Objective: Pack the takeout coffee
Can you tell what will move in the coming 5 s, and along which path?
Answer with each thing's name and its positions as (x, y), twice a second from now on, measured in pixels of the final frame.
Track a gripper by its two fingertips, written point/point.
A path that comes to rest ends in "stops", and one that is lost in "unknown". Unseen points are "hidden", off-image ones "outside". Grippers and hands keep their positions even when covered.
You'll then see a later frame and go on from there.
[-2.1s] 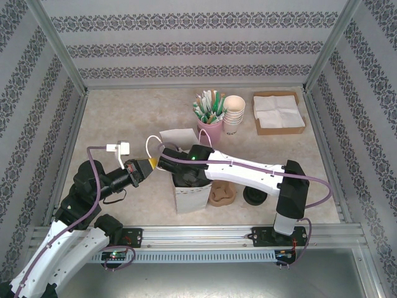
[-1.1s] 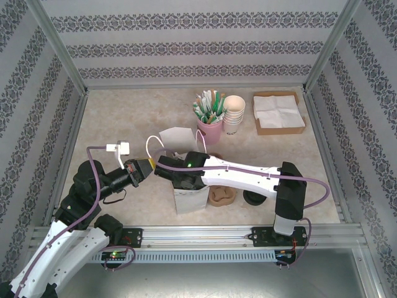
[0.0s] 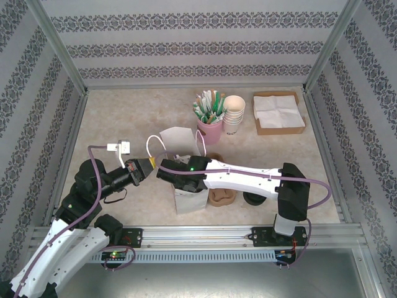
robot's right gripper: (181, 190)/(196, 186) (181, 190)/(196, 186) (178, 189)/(197, 185) (178, 186)/(199, 182) (180, 183)/(203, 178) (178, 179)/(203, 175) (177, 174)/(202, 171) (175, 162)/(202, 160) (179, 159)/(202, 156) (181, 161)/(202, 157) (183, 156)/(204, 152)

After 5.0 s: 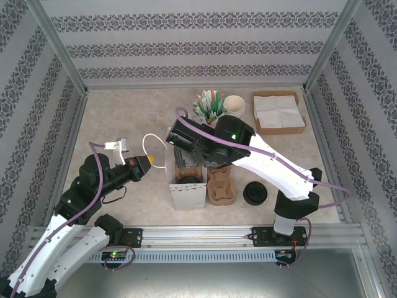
green wrapped straw: (212, 111) hidden (212, 111) (212, 111) (212, 111) (212, 111) (212, 107) (213, 97) (219, 110) (209, 128) (195, 147)
robot's right gripper: (183, 156)/(204, 152) (195, 133)/(217, 129) (242, 100)/(260, 103) (233, 101)/(240, 104) (220, 96)/(226, 97) (212, 100)/(219, 101) (215, 96)/(216, 96) (222, 77)/(223, 77) (249, 100)/(250, 99) (193, 115)/(193, 115) (184, 129)/(185, 129)

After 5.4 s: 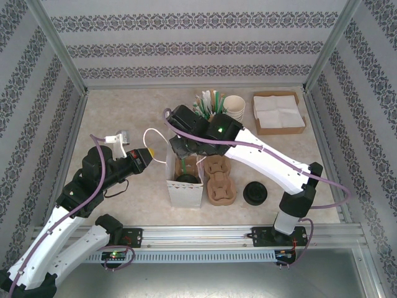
green wrapped straw: (184, 162) (176, 156) (176, 155) (177, 154) (177, 153) stops
white paper napkin: (278, 112) (278, 112) (278, 112) (278, 112) (278, 111) (278, 110) (278, 109) (274, 102) (269, 94) (262, 91) (230, 109)
robot's right gripper: (178, 145)/(181, 144) (187, 117)/(197, 112) (269, 78)/(281, 81) (268, 98)/(278, 103) (273, 107)/(281, 111) (277, 113)/(277, 113) (282, 101)/(282, 101) (282, 78)/(282, 78) (279, 84)/(279, 84) (271, 69)/(272, 69) (239, 86)/(240, 86)

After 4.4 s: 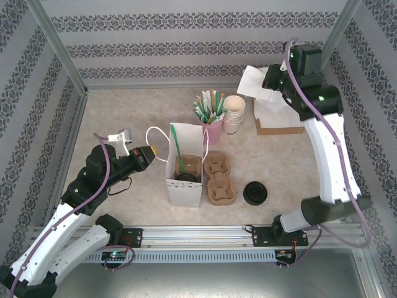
white paper napkin: (266, 88) (244, 104) (171, 125) (169, 138) (178, 129) (182, 137) (178, 145) (180, 154) (181, 155) (183, 156) (184, 158)
robot's right gripper: (273, 71)/(273, 72) (252, 81)/(252, 80) (181, 98)/(182, 97) (172, 105)/(173, 104) (195, 114)/(196, 114) (187, 136)/(187, 136) (184, 144)/(185, 144) (188, 153)/(189, 153) (182, 148)/(192, 146) (170, 141)/(188, 136) (172, 146)/(178, 144)

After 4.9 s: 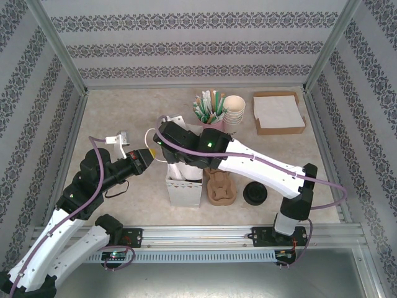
robot's left gripper: (155, 152)/(156, 151) (156, 152)/(156, 152) (156, 152)/(156, 152) (152, 152)/(158, 150) (150, 141)/(161, 141) (101, 117)/(127, 116) (81, 137)/(106, 125) (93, 153)/(114, 142) (105, 142)/(127, 137) (113, 141)/(135, 140) (114, 141)/(136, 140)
robot's right gripper: (168, 148)/(176, 145) (188, 144)/(189, 144) (184, 157)/(186, 156) (169, 147)/(188, 140) (191, 134)/(213, 125) (239, 128)/(268, 122) (274, 128)/(300, 132) (273, 141)/(296, 146) (269, 140)/(291, 142) (260, 137)/(282, 137) (258, 135)/(279, 136)

